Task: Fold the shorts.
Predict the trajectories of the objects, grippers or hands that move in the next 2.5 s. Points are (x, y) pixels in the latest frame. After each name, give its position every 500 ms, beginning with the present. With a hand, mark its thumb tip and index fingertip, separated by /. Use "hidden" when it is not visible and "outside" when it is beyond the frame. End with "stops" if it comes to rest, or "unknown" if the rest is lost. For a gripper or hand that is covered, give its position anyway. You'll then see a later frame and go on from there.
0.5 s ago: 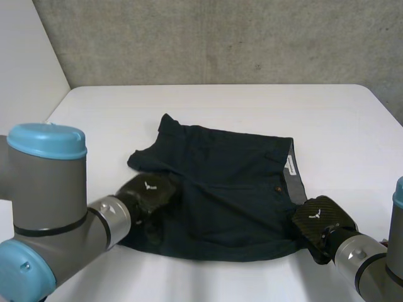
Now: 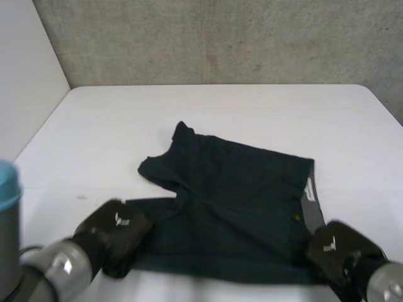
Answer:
dark green shorts: (228, 213) (237, 194) (247, 175) (247, 173) (237, 175) (221, 183)
left robot hand: (135, 261)/(150, 236) (170, 197)/(180, 166) (205, 132)/(211, 96) (181, 174)/(188, 120) (161, 174)/(170, 109) (178, 172)/(192, 112)
right robot hand: (316, 276)/(309, 261) (315, 212)/(309, 188) (315, 148)/(309, 115) (324, 182)/(319, 161) (246, 191)/(240, 177) (221, 186)/(207, 150)

